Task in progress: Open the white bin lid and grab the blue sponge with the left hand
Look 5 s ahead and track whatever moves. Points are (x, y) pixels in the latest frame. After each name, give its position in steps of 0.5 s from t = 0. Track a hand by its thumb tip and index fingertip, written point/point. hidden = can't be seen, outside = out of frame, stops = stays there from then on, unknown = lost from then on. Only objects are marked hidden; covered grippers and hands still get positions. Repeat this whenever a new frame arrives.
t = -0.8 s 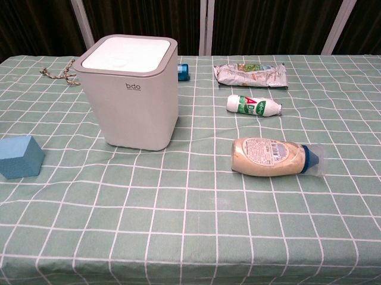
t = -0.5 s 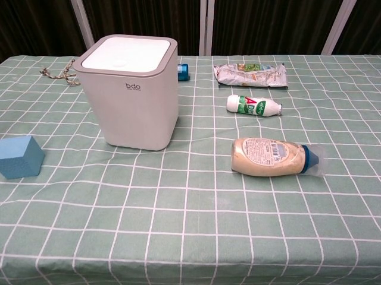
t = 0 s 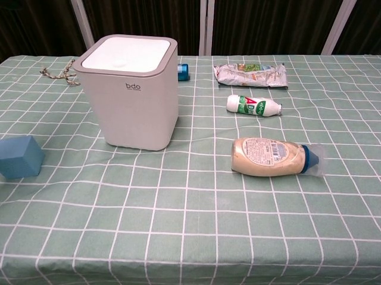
white bin lid: (126, 54) (126, 54) (127, 56) (133, 37) (136, 25) stops
blue sponge: (20, 157) (20, 157) (20, 157) (20, 157) (20, 157) (20, 157) (20, 157) (14, 155) (6, 99) (40, 32) (98, 14)
left robot hand: outside (75, 126)/(125, 38) (80, 140)/(122, 63) (33, 121)/(67, 31) (3, 137)/(35, 54) (4, 180)/(36, 121) (20, 175)/(44, 131) (27, 164)/(38, 142) outside outside (113, 10)/(107, 1)

